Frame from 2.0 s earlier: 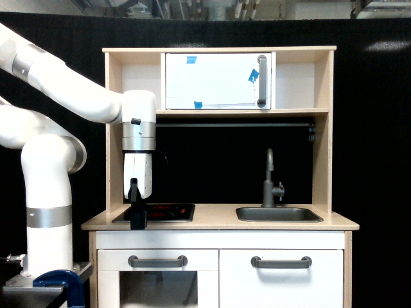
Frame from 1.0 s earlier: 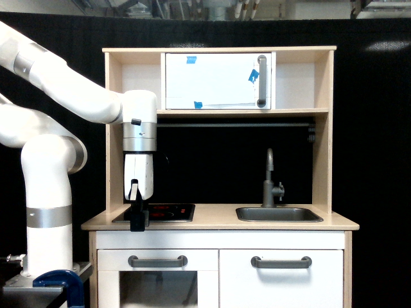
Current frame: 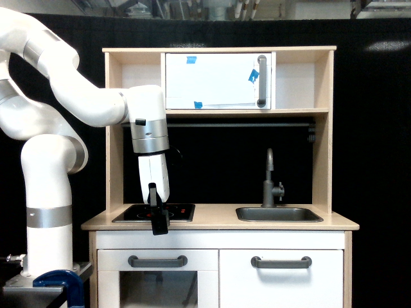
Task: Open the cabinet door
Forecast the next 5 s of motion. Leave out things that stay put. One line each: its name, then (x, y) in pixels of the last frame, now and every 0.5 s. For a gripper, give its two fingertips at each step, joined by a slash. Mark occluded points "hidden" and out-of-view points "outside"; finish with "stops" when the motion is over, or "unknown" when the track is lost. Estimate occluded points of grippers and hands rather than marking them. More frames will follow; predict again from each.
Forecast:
gripper: (162, 218)/(160, 231) (191, 214)/(190, 227) (222, 211)/(217, 226) (241, 212)/(241, 229) (256, 209)/(266, 227) (267, 208)/(279, 229) (271, 208)/(283, 232) (270, 208)/(283, 233) (270, 209)/(282, 234) (269, 211)/(279, 237) (268, 224)/(277, 250)

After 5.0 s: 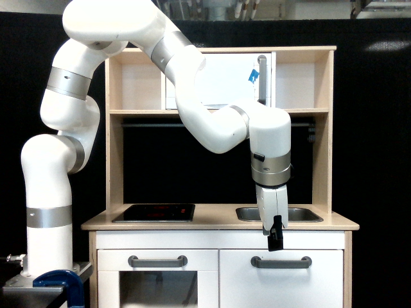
gripper: (268, 224)/(277, 250) (272, 236)/(281, 262) (275, 242)/(285, 267) (274, 245)/(283, 270) (271, 249)/(280, 274) (270, 253)/(278, 278) (271, 254)/(280, 279) (274, 268)/(276, 274) (274, 272)/(274, 272) (275, 274)/(275, 274) (280, 278)/(280, 278)

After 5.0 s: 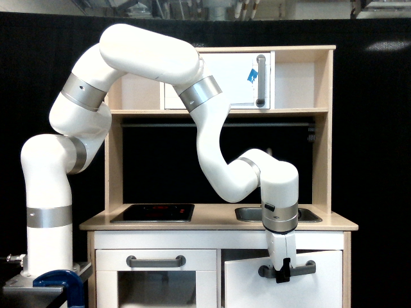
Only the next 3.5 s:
white cabinet door with gray handle: (284, 284) (290, 286) (296, 286) (300, 286) (301, 286) (294, 285) stops
gripper: (280, 278)/(280, 278) (288, 284)/(288, 284) (300, 283)/(300, 283) (305, 281)/(305, 281) (299, 267)/(308, 288) (297, 260)/(308, 289) (294, 258)/(306, 286) (290, 252)/(301, 280)

